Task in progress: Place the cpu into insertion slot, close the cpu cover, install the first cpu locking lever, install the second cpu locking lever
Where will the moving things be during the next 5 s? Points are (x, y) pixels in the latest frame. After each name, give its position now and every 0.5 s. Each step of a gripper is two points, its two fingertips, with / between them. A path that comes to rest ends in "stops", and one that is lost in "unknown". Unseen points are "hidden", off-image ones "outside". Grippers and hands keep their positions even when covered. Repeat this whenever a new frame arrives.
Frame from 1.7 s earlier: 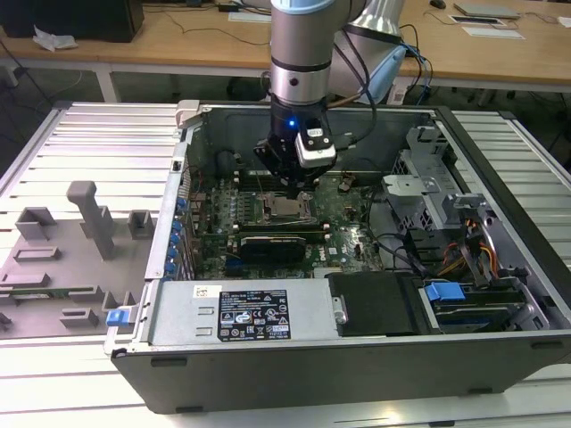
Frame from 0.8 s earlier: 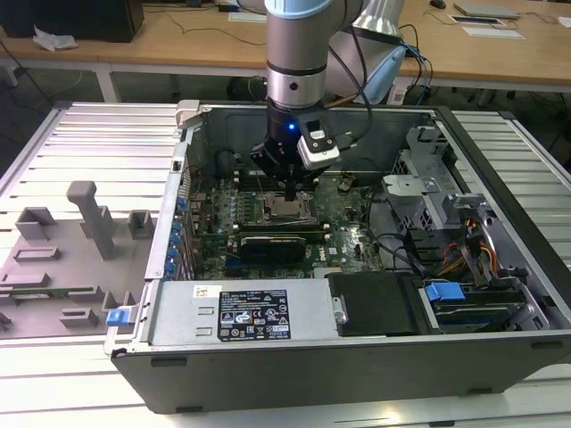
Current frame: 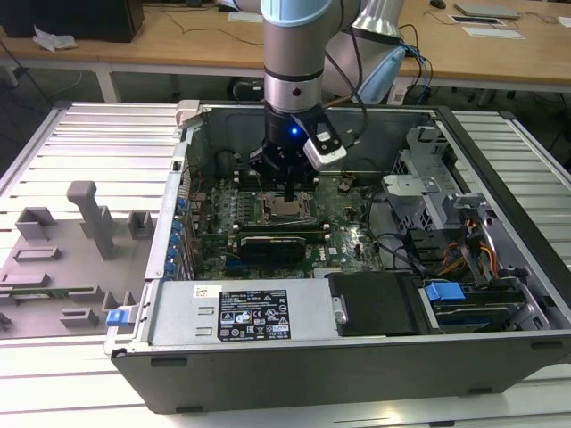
gripper: (289, 198)/(288, 198) (286, 201)/(286, 201) (283, 202)/(283, 202) (279, 202)/(279, 202) (273, 203)/(273, 203) stops

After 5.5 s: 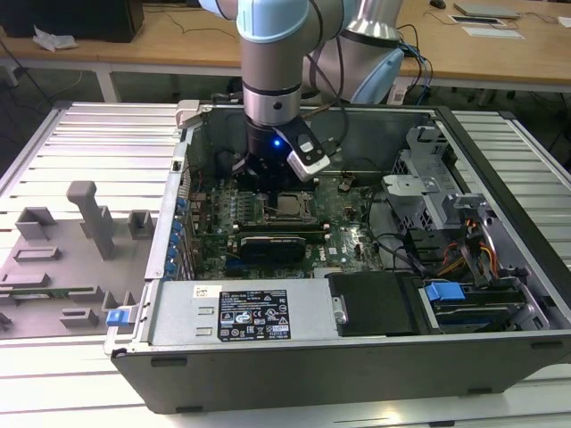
gripper: (273, 206)/(273, 206) (277, 203)/(276, 203) (286, 204)/(285, 204) (290, 202)/(289, 202) (291, 196)/(290, 196) (291, 191)/(291, 191) (290, 191)/(289, 191) (290, 190)/(289, 190) (290, 190)/(289, 190) (288, 190)/(288, 190) (281, 190)/(280, 190)

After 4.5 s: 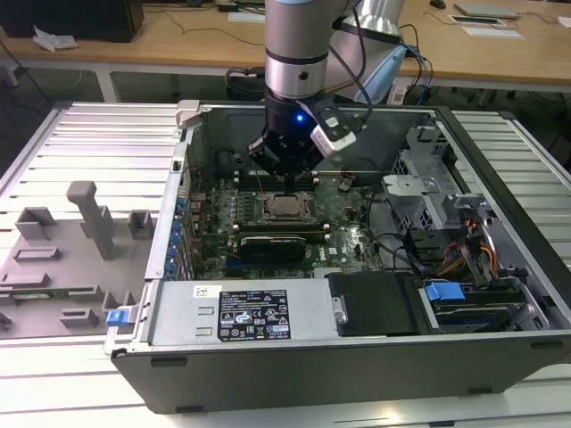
gripper: (288, 190)/(288, 190) (281, 190)/(280, 190) (271, 190)/(271, 190) (256, 190)/(255, 190) (253, 186)/(253, 186) (252, 185)/(252, 185) (250, 185)/(249, 185) (250, 178)/(250, 179) (248, 175)/(248, 175) (249, 170)/(248, 170) (256, 170)/(255, 170)

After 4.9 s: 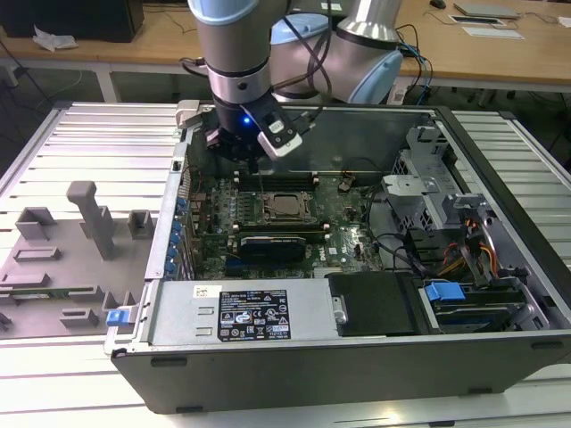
second metal cpu locking lever: (260, 179) (282, 185) stops
gripper: (253, 170)/(252, 170) (268, 171)/(267, 171) (270, 172)/(270, 172) (275, 172)/(275, 173) (280, 173)/(280, 173) (282, 174)/(282, 174) (285, 177)/(285, 177) stops

